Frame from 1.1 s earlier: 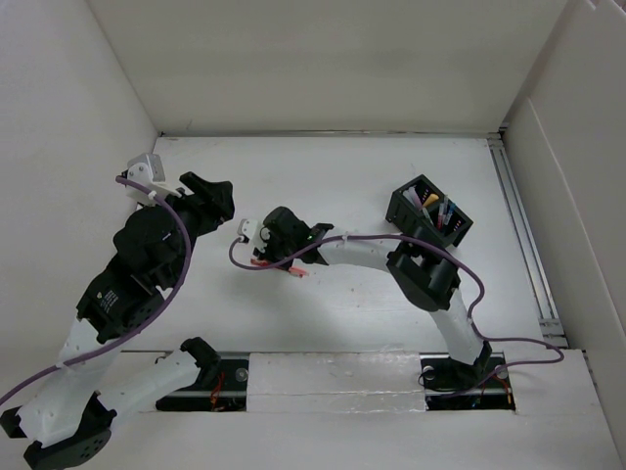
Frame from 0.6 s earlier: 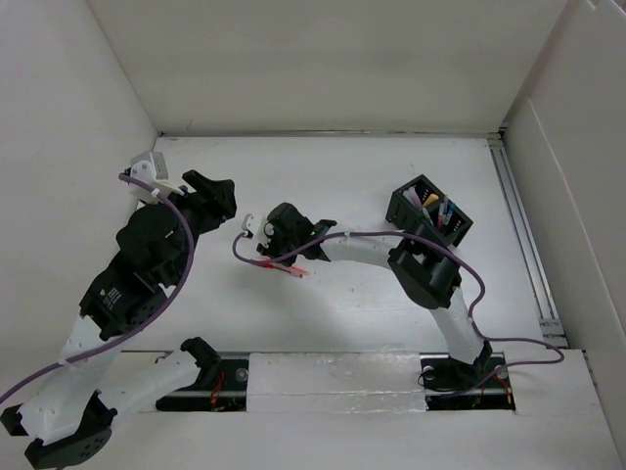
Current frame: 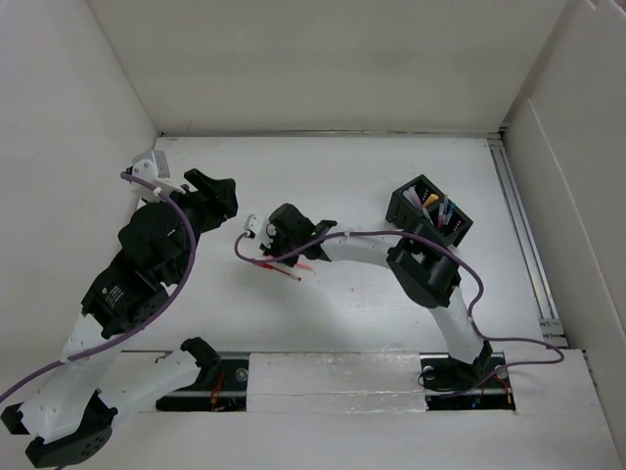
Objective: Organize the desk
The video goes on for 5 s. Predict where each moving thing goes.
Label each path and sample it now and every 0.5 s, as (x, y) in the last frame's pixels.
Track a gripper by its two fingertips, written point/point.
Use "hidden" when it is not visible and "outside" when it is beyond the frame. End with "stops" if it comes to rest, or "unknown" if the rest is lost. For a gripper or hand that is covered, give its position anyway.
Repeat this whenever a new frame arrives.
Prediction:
pink highlighter: (296, 264) (324, 262) (326, 259) (370, 233) (431, 191) (438, 207) (436, 212) (436, 212) (436, 212) (436, 212) hidden
red pen: (276, 269) (276, 269) (276, 269) (276, 269) (276, 269) (276, 269) (276, 269) (276, 269) (278, 268) (310, 236) (397, 174)
robot's left gripper: (212, 187)/(232, 179) (214, 186)/(235, 178) (212, 186)/(233, 178) (220, 183)/(241, 175) (241, 179)/(262, 173) (245, 179)/(266, 173) (250, 178)/(271, 173) (218, 170)/(237, 163) (195, 186)/(214, 177) (203, 182)/(224, 175) (276, 184)/(306, 183)
robot's right gripper: (279, 256)/(279, 256) (305, 256)/(309, 250) (295, 246)/(296, 245) (324, 200)/(324, 200) (425, 155)/(425, 155) (435, 177)/(436, 177) (423, 155)/(424, 155) (281, 248)/(286, 231) (262, 262)/(266, 251) (276, 252)/(276, 252) (416, 145)/(416, 144)

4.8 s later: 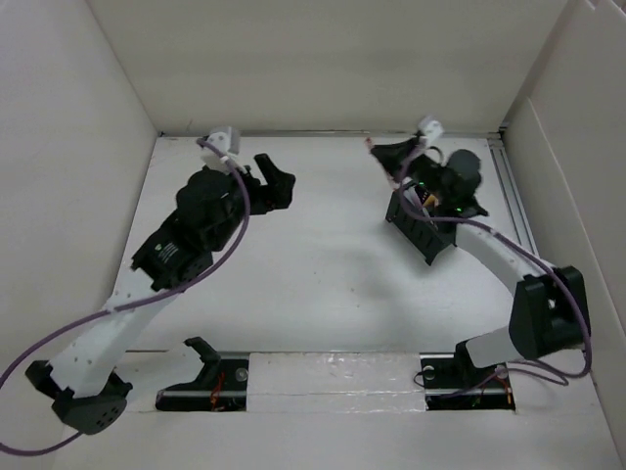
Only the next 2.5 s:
red pen: (381, 164) (430, 197) (436, 214) stops
robot's left gripper: (261, 178)/(291, 175) (283, 179)/(313, 178) (286, 179)/(316, 178) (285, 177)/(318, 176) (231, 176)/(268, 170) unknown
robot's right gripper: (369, 149)/(370, 148) (429, 180)/(429, 180) (432, 189)/(442, 185) (439, 138)/(455, 124) (442, 206)/(474, 183) unknown

